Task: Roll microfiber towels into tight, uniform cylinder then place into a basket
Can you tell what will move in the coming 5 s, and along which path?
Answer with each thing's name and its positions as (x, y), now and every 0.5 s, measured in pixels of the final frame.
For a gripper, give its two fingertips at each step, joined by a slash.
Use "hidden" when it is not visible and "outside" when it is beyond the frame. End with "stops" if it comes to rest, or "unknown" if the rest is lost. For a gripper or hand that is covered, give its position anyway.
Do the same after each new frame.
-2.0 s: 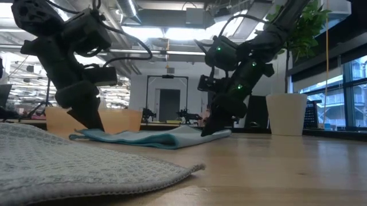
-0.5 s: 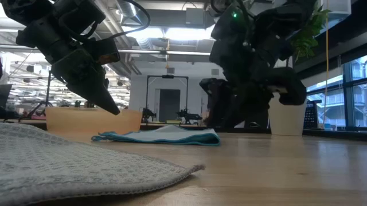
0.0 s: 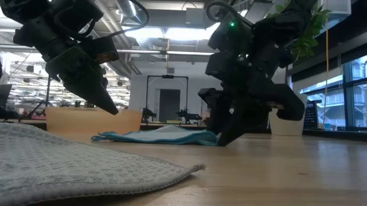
white towel with teal trim: (162, 137) (161, 135) (162, 133) (162, 132) (163, 130) (164, 128) (168, 124) (175, 119) (179, 119) (179, 121) (173, 121)
robot's left gripper: (117, 112)/(116, 112) (117, 112)/(116, 112) (116, 112)/(114, 112) (113, 121)/(111, 121) (113, 133)/(110, 136) (112, 139)/(110, 142) (123, 131)/(123, 131) (147, 107)/(147, 107) (152, 100)/(152, 100) (149, 107)/(149, 107) (134, 108)/(134, 108)
robot's right gripper: (218, 149)/(206, 143) (203, 142)/(202, 142) (196, 137)/(196, 137) (191, 132)/(191, 132) (186, 126)/(186, 126) (184, 123)/(183, 123) (189, 119)/(189, 119) (201, 108)/(201, 108) (208, 110)/(208, 109) (209, 115)/(209, 114) (212, 114)/(211, 114)

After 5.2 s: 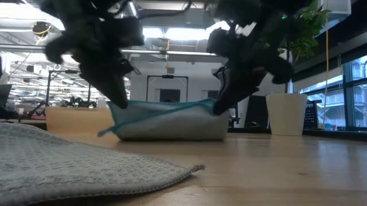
white towel with teal trim: (170, 121) (162, 118) (164, 119) (167, 121) (168, 121) (170, 121) (172, 122) (173, 119) (176, 116) (178, 115) (174, 118)
robot's left gripper: (124, 107)/(124, 107) (106, 99)/(106, 99) (120, 92)/(114, 90) (135, 112)/(130, 112) (135, 113)/(131, 112) (133, 116)/(130, 117) (128, 120)/(128, 120) (134, 112)/(134, 112) (144, 95)/(144, 95) (147, 101)/(147, 101) (143, 106)/(143, 106)
robot's right gripper: (216, 113)/(215, 113) (220, 106)/(219, 106) (214, 107)/(214, 106) (210, 107)/(210, 107) (210, 107)/(210, 107) (209, 107)/(209, 107) (209, 107)/(208, 107) (205, 97)/(205, 97) (204, 92)/(204, 92) (204, 97)/(204, 96) (199, 97)/(199, 97)

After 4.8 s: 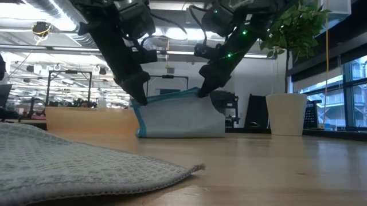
white towel with teal trim: (178, 116) (167, 123) (167, 127) (167, 131) (167, 131) (166, 132) (165, 134) (164, 135) stops
robot's left gripper: (144, 105)/(144, 105) (141, 107)/(141, 107) (141, 106)/(142, 107) (147, 110)/(148, 111) (136, 124)/(136, 126) (134, 126)/(133, 127) (125, 127)/(122, 129) (106, 128)/(100, 130) (112, 116)/(106, 118) (122, 123)/(118, 127) (120, 129)/(116, 133)
robot's right gripper: (201, 97)/(201, 97) (200, 97)/(201, 97) (199, 97)/(201, 96) (195, 102)/(198, 103) (199, 134)/(201, 133) (203, 140)/(205, 140) (206, 145)/(208, 146) (205, 139)/(208, 138) (216, 125)/(210, 122) (216, 138)/(210, 131) (217, 144)/(211, 136)

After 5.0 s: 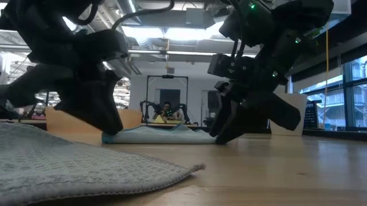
white towel with teal trim: (163, 136) (163, 136) (163, 136) (163, 136) (163, 136) (161, 136) (156, 133) (151, 128) (148, 127) (142, 126) (141, 127)
robot's left gripper: (120, 129)/(116, 133) (123, 131)/(118, 135) (120, 142)/(115, 147) (116, 150)/(114, 152) (115, 151)/(115, 151) (110, 151)/(110, 151) (96, 129)/(96, 129) (99, 125)/(99, 125) (71, 123)/(71, 123) (71, 126)/(71, 126) (46, 117)/(46, 117)
robot's right gripper: (217, 144)/(211, 136) (216, 144)/(211, 136) (216, 144)/(211, 137) (215, 143)/(212, 138) (214, 141)/(213, 140) (217, 144)/(217, 143) (212, 132)/(212, 132) (200, 120)/(200, 120) (212, 113)/(212, 113) (197, 117)/(197, 117) (212, 112)/(212, 112)

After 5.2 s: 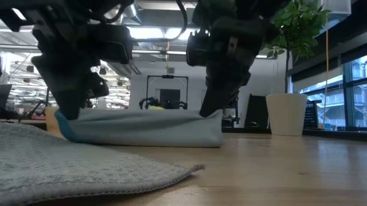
white towel with teal trim: (142, 128) (137, 133) (143, 134) (147, 132) (148, 131) (151, 133) (156, 135) stops
robot's left gripper: (63, 120)/(63, 120) (72, 123)/(72, 123) (87, 126)/(87, 126) (105, 118)/(105, 118) (106, 114)/(106, 114) (110, 125)/(110, 125) (112, 138)/(112, 138) stops
robot's right gripper: (207, 118)/(207, 118) (201, 139)/(201, 139) (203, 141)/(203, 141) (204, 141)/(205, 141) (204, 141)/(204, 141) (204, 141)/(204, 141) (203, 141)/(203, 141) (194, 120)/(194, 122) (173, 113)/(173, 114) (188, 139)/(188, 139) (187, 139)/(187, 139)

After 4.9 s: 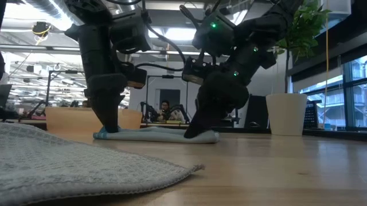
white towel with teal trim: (157, 135) (158, 134) (158, 134) (158, 134) (160, 135) (163, 135) (162, 135) (159, 135) (156, 135) (149, 133) (138, 130)
robot's left gripper: (110, 138)/(110, 139) (124, 124)/(125, 124) (121, 118)/(120, 119) (117, 129)/(113, 132) (112, 137)/(108, 141) (108, 141)/(108, 141) (107, 142)/(107, 142) (107, 142)/(107, 142) (103, 142)/(103, 142) (74, 129)/(74, 129) (53, 120)/(53, 120)
robot's right gripper: (187, 139)/(187, 139) (187, 139)/(187, 139) (188, 140)/(188, 140) (188, 140)/(188, 140) (188, 140)/(188, 140) (186, 125)/(185, 124) (199, 134)/(197, 131) (206, 144)/(204, 141) (208, 145)/(208, 145) (213, 139)/(212, 139) (212, 122)/(212, 122)

